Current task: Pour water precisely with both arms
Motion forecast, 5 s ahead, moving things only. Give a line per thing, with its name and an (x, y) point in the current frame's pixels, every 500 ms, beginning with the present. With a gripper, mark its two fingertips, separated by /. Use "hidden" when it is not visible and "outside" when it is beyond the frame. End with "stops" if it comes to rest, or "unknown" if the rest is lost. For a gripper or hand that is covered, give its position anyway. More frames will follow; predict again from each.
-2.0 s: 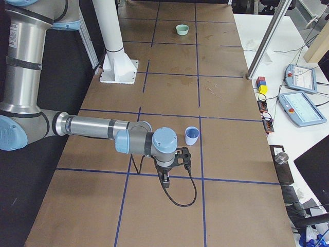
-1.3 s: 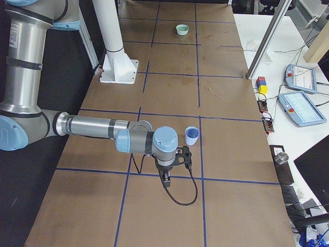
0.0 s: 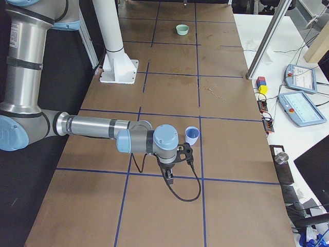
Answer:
pale green bowl: (182, 30) (182, 30) (182, 30) (183, 31) (186, 36) (189, 41) (185, 54) (182, 64) (180, 69) stops
robot's left gripper: (186, 5)/(186, 8) (185, 17)/(185, 21) (183, 23)/(183, 27) (182, 27)/(182, 29) (184, 30)/(184, 30) (188, 39)/(188, 39) (186, 50)/(186, 50) (180, 63)/(180, 63) (179, 67)/(179, 68) (177, 65)/(179, 69) (174, 52)/(175, 58)
robot's right gripper: (165, 162)/(168, 180) (164, 162)/(168, 180) (163, 163)/(166, 181) (162, 163)/(165, 181) (162, 163)/(165, 182) (162, 163)/(165, 182) (161, 164)/(164, 182) (160, 164)/(163, 183) (160, 164)/(163, 183) (161, 163)/(164, 181) (166, 153)/(170, 171)

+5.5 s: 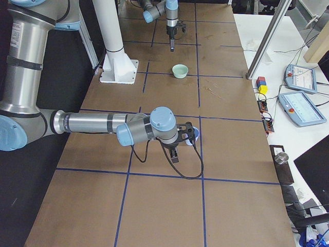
robot's right gripper: (174, 137)/(177, 154) (174, 119)/(175, 133) (171, 118)/(172, 132) (172, 127)/(174, 141) (175, 128)/(176, 141) (180, 131)/(181, 144) (185, 131)/(185, 143) (186, 131)/(187, 143) (187, 131)/(188, 143) (190, 131)/(190, 143) (192, 130)/(192, 142)

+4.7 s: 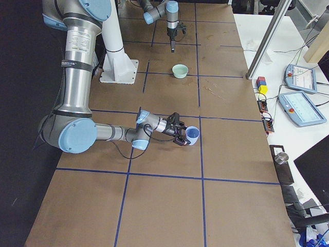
light blue cup: (192, 135) (192, 135) (193, 135) (193, 135) (195, 124) (196, 108) (193, 95) (190, 83) (187, 73) (187, 70) (186, 67)
robot's right gripper: (190, 131)/(190, 143) (193, 130)/(193, 143) (194, 132)/(194, 144) (195, 132)/(195, 143) (196, 123)/(197, 133) (197, 107)/(200, 115) (195, 92)/(198, 99) (191, 78)/(194, 83) (187, 72)/(190, 73) (187, 71)/(190, 68) (187, 70)/(190, 66)

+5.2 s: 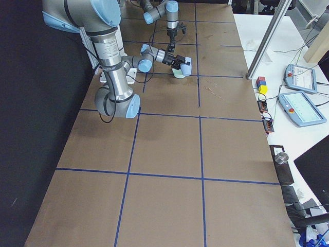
robot's right gripper: (187, 70)/(190, 65) (186, 70)/(190, 64) (186, 70)/(190, 63) (186, 69)/(190, 63) (186, 69)/(190, 63) (186, 70)/(190, 63) (186, 69)/(190, 63) (186, 69)/(190, 63) (186, 66)/(190, 61) (187, 62)/(190, 63) (187, 62)/(189, 69)

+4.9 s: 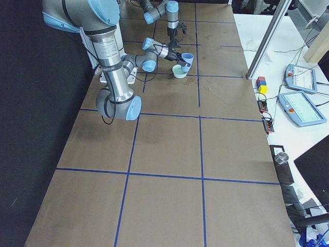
light blue cup: (187, 62) (187, 71) (187, 91) (187, 109) (188, 124) (188, 138) (188, 138) (188, 138) (187, 138) (187, 136) (186, 134)
robot's right gripper: (187, 61)/(190, 66) (188, 72)/(189, 79) (190, 90)/(190, 99) (189, 110)/(189, 119) (191, 127)/(191, 137) (191, 135)/(190, 146) (191, 134)/(190, 145) (191, 134)/(190, 145) (190, 133)/(189, 145) (187, 130)/(186, 143) (181, 130)/(181, 142)

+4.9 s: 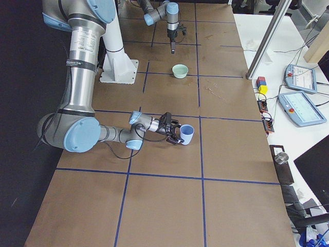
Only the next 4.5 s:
robot's right gripper: (182, 129)/(182, 142) (177, 133)/(177, 146) (172, 137)/(172, 151) (167, 142)/(168, 155) (165, 147)/(167, 161) (164, 153)/(167, 169) (165, 162)/(167, 179) (165, 166)/(167, 183) (162, 160)/(165, 178) (155, 158)/(156, 176)

